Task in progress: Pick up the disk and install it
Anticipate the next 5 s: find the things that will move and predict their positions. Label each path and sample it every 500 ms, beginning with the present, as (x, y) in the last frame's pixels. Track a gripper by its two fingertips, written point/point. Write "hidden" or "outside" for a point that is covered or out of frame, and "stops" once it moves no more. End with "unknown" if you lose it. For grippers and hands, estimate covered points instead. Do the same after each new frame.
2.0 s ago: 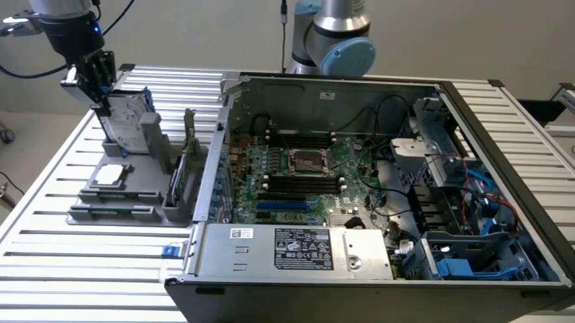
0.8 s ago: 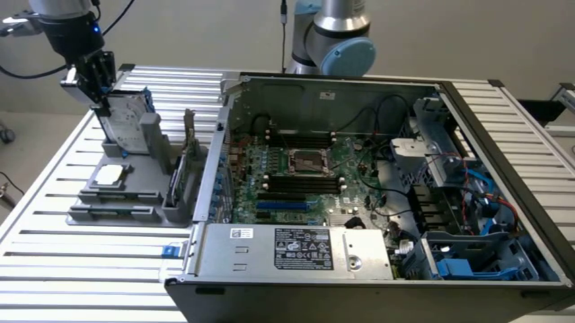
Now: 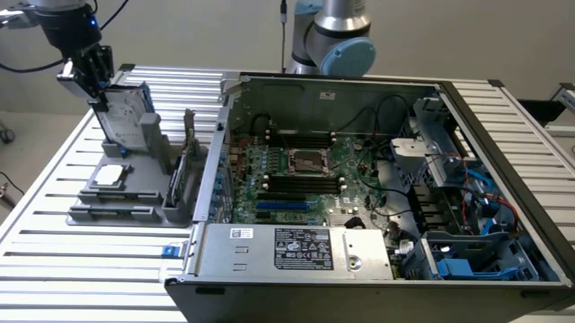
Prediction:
hard disk in blue caddy: (126, 118) (122, 108) (118, 98) (116, 88) (113, 77) (110, 67) (109, 57) (118, 50) (126, 43) (134, 36) (143, 29)
gripper: (111, 107)/(106, 114) (107, 99)/(102, 106) (102, 89)/(97, 96) (97, 79)/(91, 85) (92, 68)/(86, 74) (88, 56)/(81, 62) (89, 44)/(82, 50) (93, 33)/(87, 39) (100, 23)/(93, 29) (109, 15)/(102, 20) (120, 10)/(114, 16)

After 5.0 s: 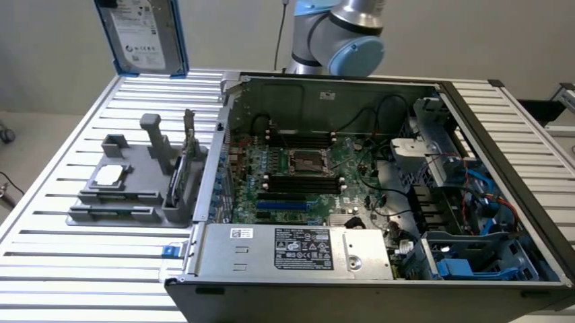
hard disk in blue caddy: (143, 29) (151, 29) (160, 30) (168, 30) (177, 30) (190, 31) (203, 32) (216, 33) (231, 35) (247, 36) (263, 37)
gripper: (120, 10)/(114, 16) (128, 9)/(122, 14) (136, 9)/(130, 15) (145, 10)/(140, 16) (154, 12)/(148, 18) (165, 12)/(160, 19) (178, 12)/(173, 18) (192, 11)/(188, 17) (207, 10)/(204, 17) (222, 10)/(220, 17) (238, 10)/(237, 18)

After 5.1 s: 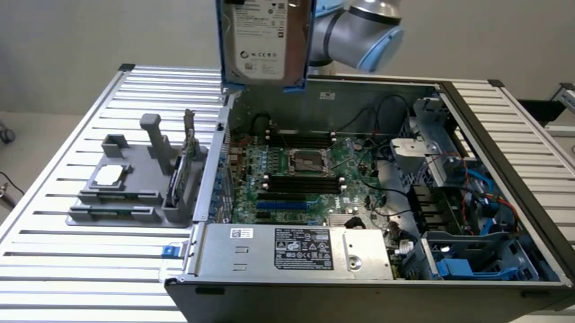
hard disk in blue caddy: (266, 38) (281, 40) (296, 41) (310, 43) (321, 45) (329, 46) (337, 47) (345, 49) (348, 49) stops
gripper: (242, 11)/(240, 18) (256, 13)/(255, 20) (271, 16)/(271, 23) (286, 19)/(286, 26) (299, 22)/(300, 30) (311, 24)/(313, 33) (321, 27)/(324, 36) stops

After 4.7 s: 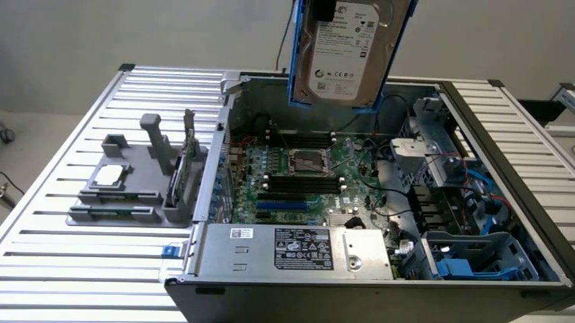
hard disk in blue caddy: (348, 49) (353, 53) (366, 57) (381, 61) (402, 68) (418, 74) (433, 84) (450, 95) (467, 105) (484, 119) (500, 134)
gripper: (322, 28)/(324, 36) (326, 31)/(329, 40) (334, 37)/(338, 47) (351, 42)/(356, 52) (370, 49)/(376, 60) (382, 61)/(389, 72) (396, 72)/(403, 85) (412, 84)/(420, 97) (429, 95)/(438, 110) (446, 107)/(456, 123) (461, 120)/(472, 137)

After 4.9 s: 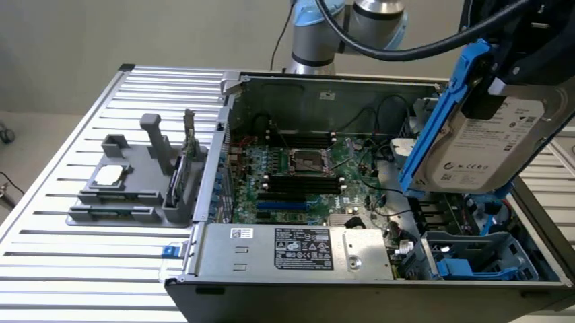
hard disk in blue caddy: (497, 131) (510, 145) (519, 157) (521, 165) (523, 174) (525, 182) (526, 189) (523, 195) (520, 198) (518, 200) (516, 202)
gripper: (458, 117)/(469, 134) (473, 131)/(485, 148) (487, 143)/(500, 161) (495, 154)/(509, 172) (495, 162)/(509, 181) (495, 167)/(508, 186) (495, 172)/(508, 190) (493, 177)/(506, 195) (490, 181)/(503, 200) stops

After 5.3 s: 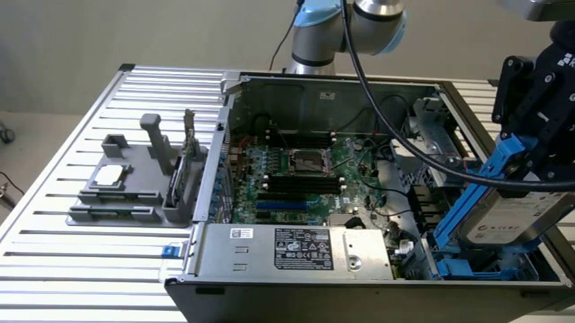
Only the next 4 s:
hard disk in blue caddy: (515, 203) (511, 206) (508, 209) (505, 211) (503, 213) (501, 215) (498, 218) (495, 220) (493, 222)
gripper: (489, 185)/(501, 203) (485, 189)/(497, 207) (483, 192)/(494, 210) (482, 194)/(493, 212) (479, 196)/(490, 214) (476, 198)/(487, 216) (473, 200)/(484, 218) (471, 202)/(481, 220) (470, 204)/(480, 222)

